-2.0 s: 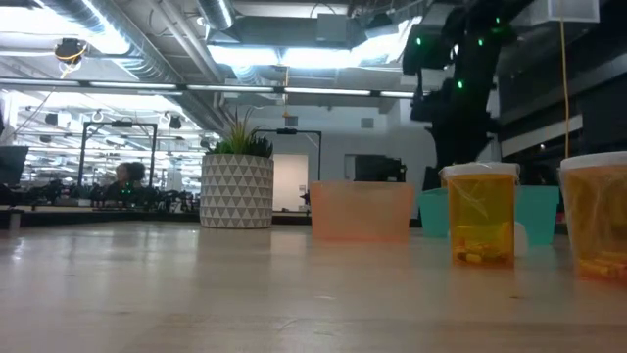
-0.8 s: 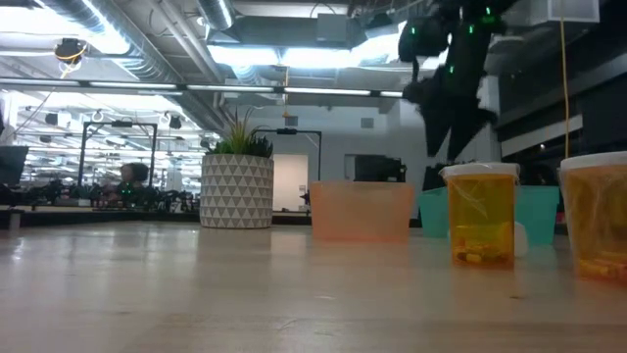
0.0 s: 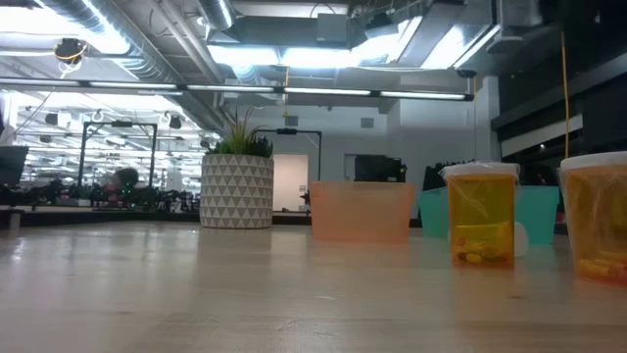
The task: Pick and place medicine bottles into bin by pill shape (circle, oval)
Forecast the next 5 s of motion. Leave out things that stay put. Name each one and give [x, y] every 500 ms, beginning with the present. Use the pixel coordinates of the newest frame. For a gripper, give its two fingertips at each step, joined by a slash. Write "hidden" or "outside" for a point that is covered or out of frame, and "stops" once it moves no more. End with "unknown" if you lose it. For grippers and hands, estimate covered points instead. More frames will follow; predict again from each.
robot's right gripper: [595, 8]/[592, 42] outside outside outside outside outside outside outside outside outside outside

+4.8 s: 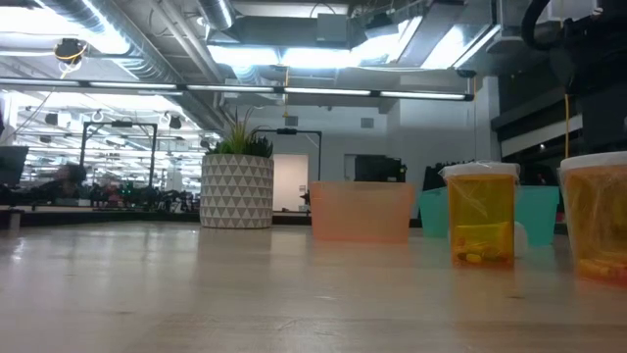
orange pill bottle with white cap: hidden hidden [617, 59] [586, 69] [538, 90] [507, 134] [482, 169] hidden hidden hidden hidden
robot's right gripper: outside outside outside [570, 25]/[579, 60] [532, 82]/[549, 99] [492, 125]/[512, 131] [466, 173]/[483, 174] [461, 199]/[478, 197] stops

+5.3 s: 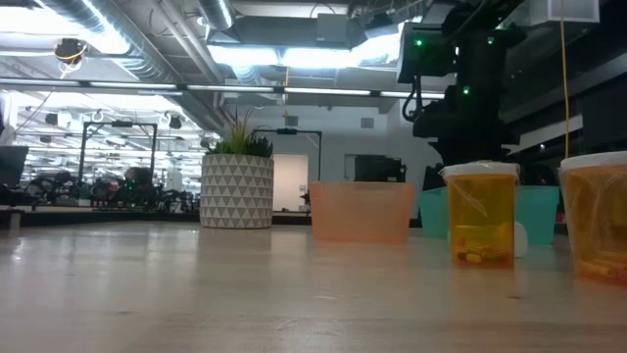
robot's left gripper: outside outside outside outside [211, 3]/outside stops
robot's right gripper: [458, 197]/[477, 195] [451, 197]/[479, 193] [463, 164]/[487, 161] [435, 98]/[451, 111] [434, 159]/[446, 152] [447, 190]/[455, 173] [457, 188]/[463, 171] [442, 70]/[455, 99] [580, 38]/[523, 100] [504, 136]/[512, 154] [481, 181]/[501, 184]

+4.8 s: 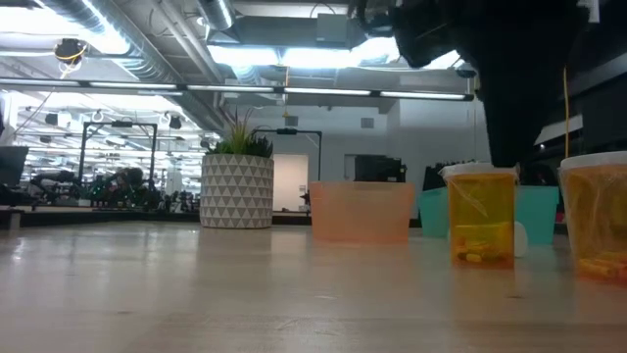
orange pill bottle with white cap: [481, 215] [481, 215] [481, 215] [485, 140] [488, 66] [512, 100] [503, 161] [482, 192] [478, 205] [479, 212] [479, 213]
robot's right gripper: [505, 168]/[514, 175] [468, 190]/[491, 193] [467, 200]/[487, 201] [496, 192]/[504, 190] [490, 47]/[494, 57] [511, 85]/[522, 86] [502, 161]/[513, 160] [476, 188]/[486, 186] [473, 190]/[481, 189] [481, 206]/[492, 204] [476, 203]/[490, 202]

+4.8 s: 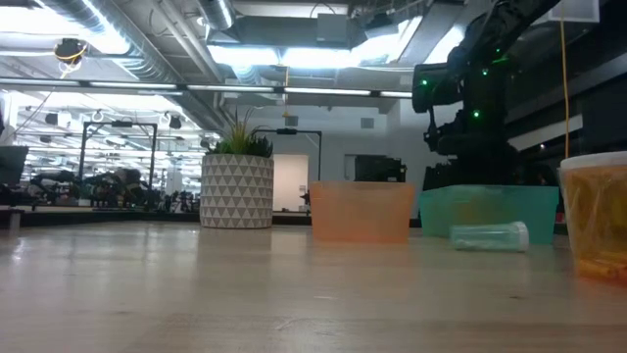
orange pill bottle with white cap: [604, 217] [604, 217] [604, 217] [604, 217] [604, 217] [604, 217] [604, 217] [601, 217] [599, 218] [600, 189] [574, 113]
robot's right gripper: [477, 206]/[490, 203] [463, 185]/[476, 183] [480, 108]/[491, 120] [545, 27]/[537, 70] outside outside outside outside [596, 198]/[602, 214] [617, 210]/[618, 213] [568, 68]/[573, 80]

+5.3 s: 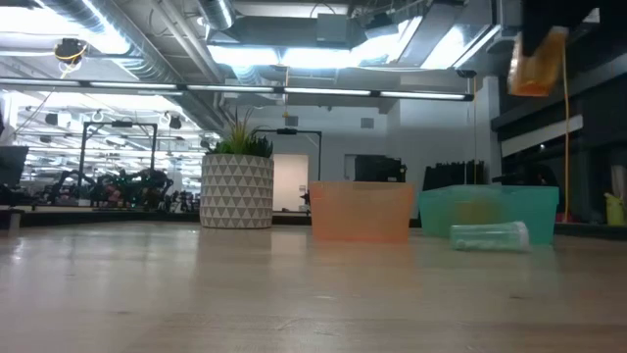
orange pill bottle with white cap: [537, 61] [523, 122] [508, 183] [507, 200] [506, 211] stops
robot's right gripper: [532, 54]/[546, 61] [498, 112]/[513, 114] [502, 181]/[515, 181] [500, 196]/[513, 196] [498, 195]/[515, 195] [479, 142]/[496, 147] [514, 46]/[520, 67] outside/[580, 4] outside outside outside

